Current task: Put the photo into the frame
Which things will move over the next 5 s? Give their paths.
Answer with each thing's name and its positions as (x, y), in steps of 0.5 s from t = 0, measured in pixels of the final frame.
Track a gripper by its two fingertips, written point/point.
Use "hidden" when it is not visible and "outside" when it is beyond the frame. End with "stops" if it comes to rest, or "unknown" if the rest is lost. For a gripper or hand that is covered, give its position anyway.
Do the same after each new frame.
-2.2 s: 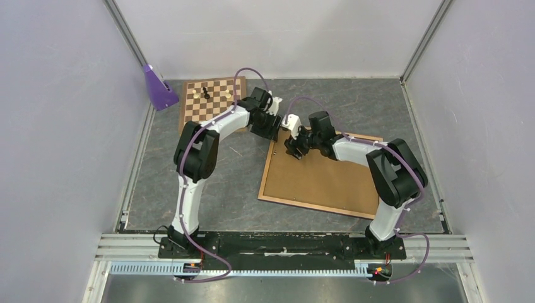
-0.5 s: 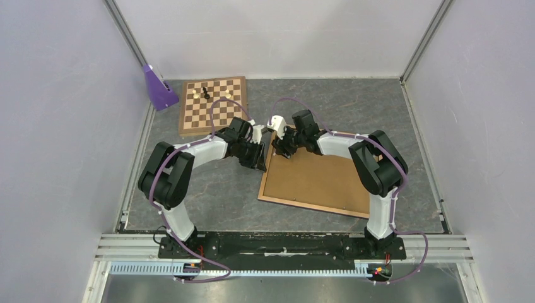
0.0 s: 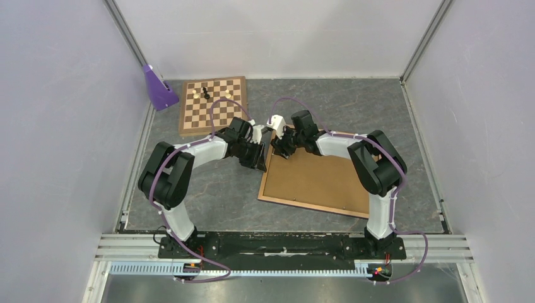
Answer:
robot's right gripper: (275, 153)/(279, 143) (274, 151)/(279, 142) (275, 150)/(280, 142) (275, 147)/(281, 140) (277, 148)/(285, 139) (281, 144)/(288, 135) (279, 145)/(286, 137) (276, 147)/(283, 139) (275, 148)/(282, 140) (275, 148)/(282, 140) (287, 138)/(296, 129)

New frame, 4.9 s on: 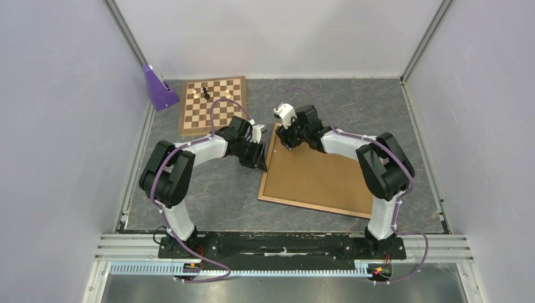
blue wooden picture frame with photo: (324, 168) (324, 168) (324, 168) (324, 168) (326, 167) (328, 164) (329, 157) (328, 153) (321, 161) stops
robot's left gripper: (260, 169)/(267, 170) (258, 155)/(269, 158) (264, 151)/(276, 158) (276, 161)/(285, 173) (279, 163)/(288, 176) (301, 169)/(307, 189) (324, 182)/(325, 204) (329, 175)/(333, 198) (335, 175)/(340, 198) (324, 184)/(326, 207) (310, 180)/(312, 199)
robot's right gripper: (282, 142)/(291, 133) (325, 134)/(339, 125) (373, 154)/(389, 152) (376, 161)/(387, 162) (380, 158)/(383, 159) (383, 149)/(385, 150) (383, 133)/(386, 133) (380, 125)/(383, 125) (379, 122)/(379, 122) (368, 133)/(376, 133) (373, 138)/(382, 136)

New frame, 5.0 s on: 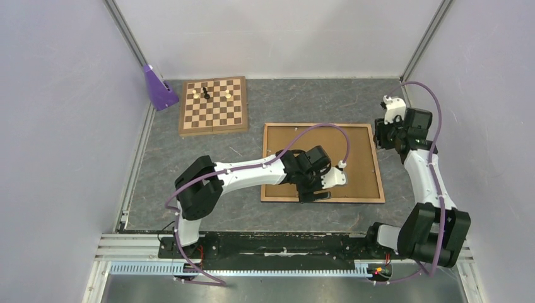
blue wooden picture frame with photo: (320, 162) (320, 162) (320, 162) (320, 162) (318, 158) (318, 147) (319, 141) stops
robot's left gripper: (309, 181)/(312, 201) (305, 190)/(306, 208) (305, 191)/(307, 203) (307, 196)/(308, 203) (306, 198)/(306, 198) (313, 176)/(313, 176) (316, 165)/(316, 165) (314, 164)/(314, 164) (314, 163)/(314, 163) (314, 163)/(314, 163) (312, 158)/(314, 162)
robot's right gripper: (374, 138)/(383, 136) (375, 145)/(384, 142) (374, 145)/(383, 142) (376, 145)/(385, 142) (375, 143)/(386, 140) (373, 138)/(384, 127) (358, 160)/(366, 140) (358, 169)/(363, 150) (358, 165)/(362, 147) (353, 162)/(356, 149) (354, 155)/(355, 148)

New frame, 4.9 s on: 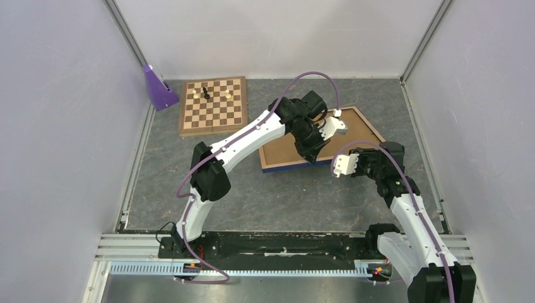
blue wooden picture frame with photo: (318, 139) (318, 134) (318, 128) (318, 126) (318, 125) (318, 126) (318, 131) (318, 135) (316, 138) (314, 140) (313, 141)
robot's left gripper: (313, 162)/(313, 162) (306, 130)/(314, 148) (302, 112)/(306, 135) (302, 109)/(305, 131) (302, 114)/(303, 133) (303, 115)/(304, 131) (303, 112)/(304, 129) (301, 117)/(301, 134) (297, 121)/(298, 137) (295, 125)/(297, 141) (296, 127)/(298, 143)
robot's right gripper: (353, 156)/(355, 149) (353, 146)/(355, 139) (351, 136)/(352, 129) (351, 135)/(353, 128) (351, 132)/(352, 126) (351, 130)/(354, 124) (350, 131)/(353, 125) (349, 132)/(352, 126) (346, 129)/(351, 119) (342, 127)/(350, 110) (328, 131)/(335, 108)

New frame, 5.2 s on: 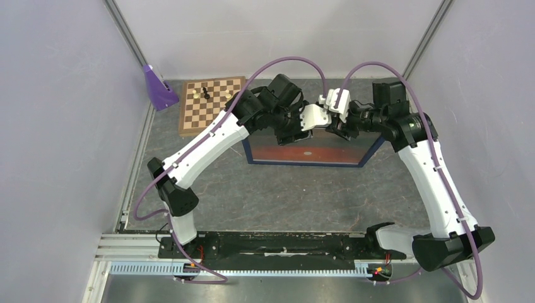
blue wooden picture frame with photo: (313, 141) (316, 138) (323, 127) (337, 121) (356, 116) (364, 116) (364, 116) (349, 138) (343, 148) (341, 152) (340, 155)
robot's left gripper: (295, 126)/(297, 142) (293, 119)/(296, 136) (245, 70)/(261, 89) (243, 86)/(259, 103) (249, 92)/(264, 108) (252, 93)/(267, 110) (256, 98)/(270, 114) (261, 102)/(274, 117) (268, 106)/(280, 121) (271, 108)/(283, 123) (267, 119)/(281, 130)
robot's right gripper: (326, 128)/(329, 117) (325, 129)/(326, 124) (329, 114)/(332, 110) (343, 100)/(347, 98) (373, 94)/(378, 93) (385, 92)/(389, 92) (393, 95)/(398, 95) (384, 127)/(388, 127) (375, 145)/(378, 145) (372, 146)/(378, 147) (374, 148)/(385, 147)

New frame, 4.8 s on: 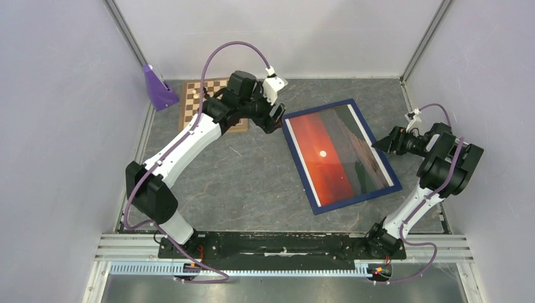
blue wooden picture frame with photo: (340, 155) (340, 155) (336, 155) (330, 154) (332, 153) (332, 153) (332, 153) (330, 153) (315, 152) (305, 150) (295, 148)
robot's left gripper: (270, 110)/(283, 125) (271, 142)/(287, 149) (283, 152)/(299, 155) (286, 142)/(302, 146) (281, 122)/(298, 127) (270, 134)/(287, 142) (278, 158)/(292, 172) (284, 169)/(294, 187) (274, 163)/(283, 182) (240, 144)/(254, 159) (232, 145)/(248, 159)
robot's right gripper: (373, 145)/(382, 145) (375, 159)/(388, 155) (371, 177)/(383, 169) (351, 190)/(359, 176) (344, 186)/(351, 172) (374, 160)/(390, 151) (388, 170)/(403, 159) (379, 186)/(389, 172) (348, 194)/(351, 177) (312, 204)/(309, 186) (314, 134)/(322, 118)

